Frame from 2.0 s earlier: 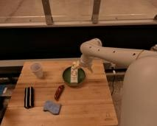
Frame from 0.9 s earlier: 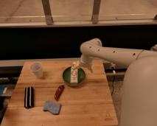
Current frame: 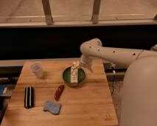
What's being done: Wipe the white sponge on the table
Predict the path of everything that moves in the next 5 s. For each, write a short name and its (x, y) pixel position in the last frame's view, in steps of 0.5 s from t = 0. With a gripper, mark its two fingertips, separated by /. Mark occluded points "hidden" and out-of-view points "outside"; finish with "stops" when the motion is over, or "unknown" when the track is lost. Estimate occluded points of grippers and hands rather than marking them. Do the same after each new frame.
robot's right gripper: (75, 70)/(90, 72) (74, 70)/(90, 72) (68, 75)/(84, 74) (59, 86)/(76, 83) (55, 92)/(72, 86) (55, 93)/(71, 87) (50, 98)/(67, 91) (47, 105)/(64, 97) (48, 108)/(64, 100) (50, 109)/(67, 102) (52, 110)/(66, 104)

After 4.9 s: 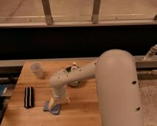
blue-grey sponge: (52, 107) (53, 107) (52, 108) (55, 104) (63, 102) (71, 98) (66, 100) (59, 103) (61, 107) (70, 103) (66, 96)
dark red snack packet: hidden hidden hidden hidden (63, 89) (65, 88) (65, 86) (65, 85) hidden (65, 84) (65, 84)
robot's right gripper: (51, 110)/(67, 103) (55, 109)/(61, 106) (57, 107)/(58, 106) (59, 102)/(60, 101) (68, 101)/(69, 101) (76, 97)/(77, 97) (77, 93)/(78, 93) (63, 98)/(64, 98) (65, 105)/(66, 105) (76, 102)/(77, 101) (72, 93)/(73, 93)

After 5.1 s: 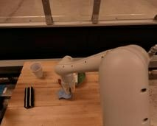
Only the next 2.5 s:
blue-grey sponge: (65, 94) (55, 101) (57, 111) (66, 103) (60, 96) (51, 100)
robot's right gripper: (70, 92)/(71, 92) (61, 98)/(62, 98) (62, 108)/(63, 107) (71, 101)/(72, 100) (67, 93)/(68, 92) (55, 95)/(56, 95)

